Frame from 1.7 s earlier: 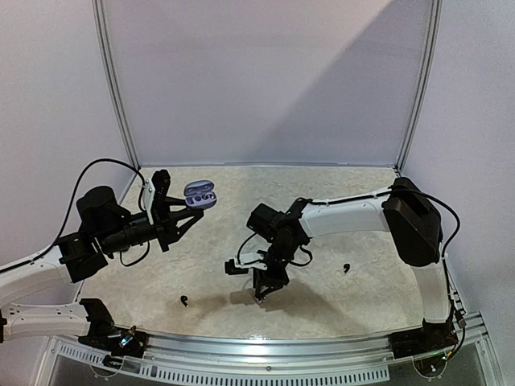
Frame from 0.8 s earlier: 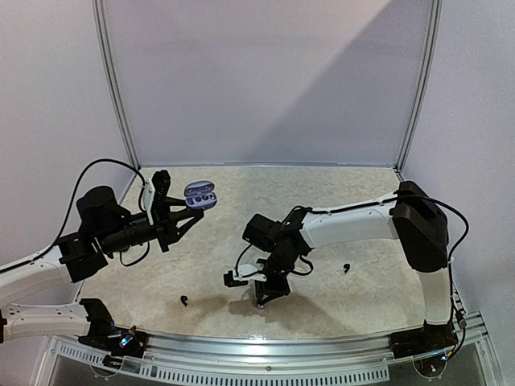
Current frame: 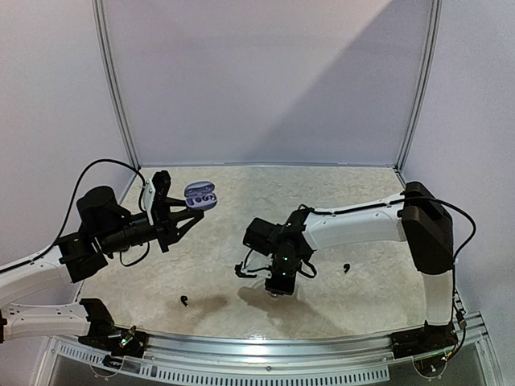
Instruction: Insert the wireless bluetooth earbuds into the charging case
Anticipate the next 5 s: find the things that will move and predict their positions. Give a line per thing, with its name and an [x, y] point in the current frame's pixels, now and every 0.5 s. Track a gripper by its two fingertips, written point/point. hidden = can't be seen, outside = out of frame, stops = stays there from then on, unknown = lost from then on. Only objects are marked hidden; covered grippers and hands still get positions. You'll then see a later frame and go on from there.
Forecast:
purple charging case: [200, 196] [199, 195] [203, 194] [208, 192] [209, 193] hidden hidden hidden hidden [210, 191] [210, 192]
robot's left gripper: [197, 205]/[202, 213] [197, 206]/[202, 215] [199, 202]/[205, 210] [204, 200]/[211, 207] stops
robot's right gripper: [276, 291]/[277, 287] [299, 282]/[301, 280] [245, 187]/[249, 186] [211, 181]/[216, 179] [205, 190]/[210, 188] [205, 193]/[209, 191] [204, 191]/[208, 189] [204, 191]/[209, 189] [206, 186]/[210, 184] [208, 183]/[212, 181] [208, 192]/[212, 190]

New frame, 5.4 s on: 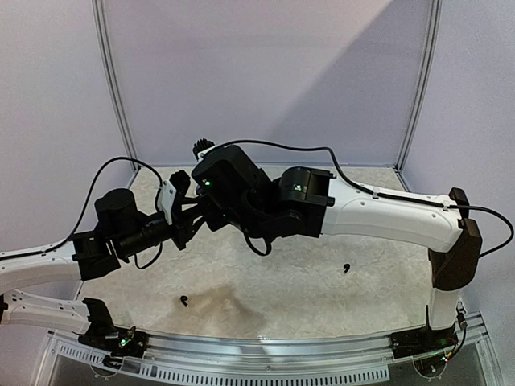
shiny purple earbud: hidden hidden hidden hidden [269, 257] [277, 249] [277, 249] [277, 250] [276, 250] [273, 256] [268, 260]
robot's left gripper: [206, 202]/[213, 210] [207, 206]/[214, 213] [208, 211]/[215, 218] [208, 213]/[215, 220] [206, 210]/[213, 216] [203, 206]/[210, 212] [200, 206]/[207, 211] [205, 210]/[211, 216] [207, 211]/[213, 217] stops
robot's right gripper: [209, 195]/[218, 190] [209, 198]/[220, 191] [210, 205]/[225, 193] [211, 208]/[227, 194] [211, 215]/[221, 205] [217, 219]/[227, 208] [264, 177]/[276, 171] [282, 239]/[289, 233] [278, 247]/[285, 242] [272, 253]/[277, 249] [270, 259]/[273, 255]

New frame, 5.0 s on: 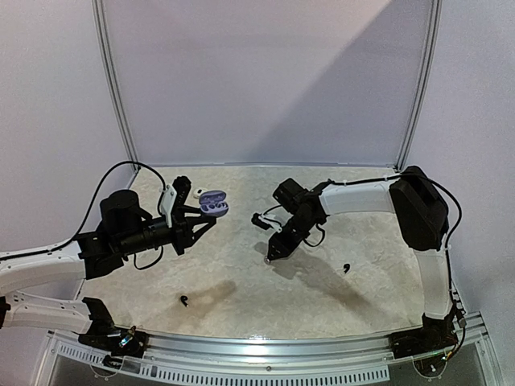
shiny purple earbud: [268, 260] [268, 261] [268, 261] [268, 261] [269, 262] [271, 267] [275, 278] [279, 286] [280, 291] [280, 297] [277, 302]
robot's right gripper: [270, 259]/[273, 255] [275, 265]/[279, 261] [267, 253]/[269, 243] [264, 246]/[263, 237] [267, 257]/[265, 247] [269, 263]/[267, 254] [271, 275]/[269, 267] [281, 287]/[280, 279] [282, 290]/[282, 287] [285, 293]/[285, 290] [284, 301]/[285, 298]

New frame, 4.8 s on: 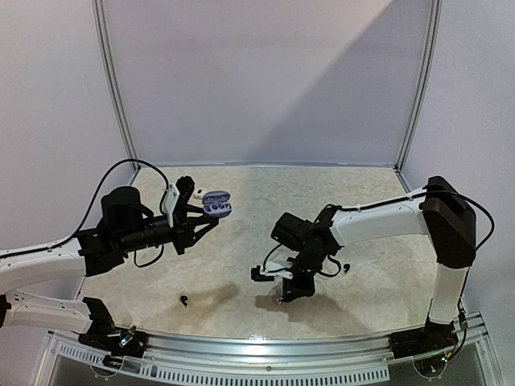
shiny purple earbud: [280, 301] [273, 303] [269, 304] [267, 306] [268, 306] [269, 305] [269, 305] [268, 305] [268, 304] [267, 298] [264, 281]
robot's right gripper: [286, 301]/[286, 298] [280, 305]/[280, 302] [277, 304]/[278, 300] [275, 307]/[277, 301] [275, 306]/[278, 297] [278, 311]/[280, 296] [279, 298]/[277, 282] [275, 304]/[270, 292] [271, 302]/[268, 296] [270, 301]/[267, 296] [268, 299]/[268, 299]

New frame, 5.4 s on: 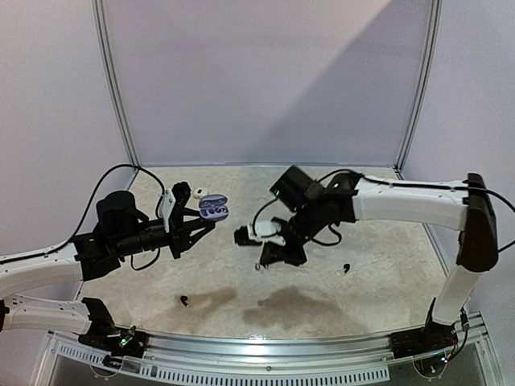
purple charging case: [213, 207] [216, 214] [218, 221] [220, 227] [220, 228] [220, 227] [219, 227] [223, 229] [226, 229] [222, 220] [206, 208]
shiny purple earbud: [261, 266] hidden hidden hidden hidden [212, 231] [212, 231] [215, 233] [220, 236] hidden hidden
robot's left gripper: [209, 216]/[214, 225] [214, 226]/[217, 236] [217, 231]/[219, 242] [217, 233]/[219, 244] [217, 234]/[219, 245] [215, 232]/[218, 242] [213, 227]/[216, 239] [215, 228]/[218, 239] [220, 222]/[223, 235] [214, 214]/[218, 224] [198, 218]/[203, 217]
robot's right gripper: [262, 264]/[262, 263] [235, 196]/[235, 195] [217, 223]/[217, 223] [215, 226]/[215, 226] [217, 236]/[217, 227] [213, 222]/[216, 206] [211, 195]/[222, 184] [234, 204]/[249, 193] [219, 211]/[233, 199] [263, 203]/[283, 194] [294, 205]/[312, 200]

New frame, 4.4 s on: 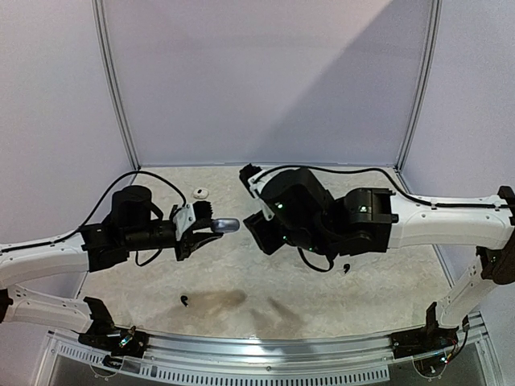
purple charging case: [225, 226] [211, 202] [193, 226] [190, 229] stops
black charging case: hidden [121, 245] [121, 245] [121, 245] [121, 245] [121, 245] [121, 246] [127, 217] [148, 157] [166, 134] [171, 148]
robot's left gripper: [217, 223]/[221, 234] [203, 206]/[208, 207] [184, 235]/[197, 229] [156, 193]/[172, 201] [116, 225]/[110, 251] [123, 227]/[117, 248] [124, 239]/[118, 254] [127, 239]/[124, 250] [153, 144]/[153, 161] [183, 124]/[170, 148] [183, 128]/[168, 158]
robot's right gripper: [246, 221]/[264, 210] [296, 204]/[315, 198] [285, 215]/[308, 208] [267, 212]/[301, 197] [259, 224]/[289, 204] [251, 234]/[281, 211] [243, 233]/[272, 209] [245, 230]/[275, 207] [260, 183]/[294, 167] [211, 194]/[235, 145] [197, 202]/[216, 145]

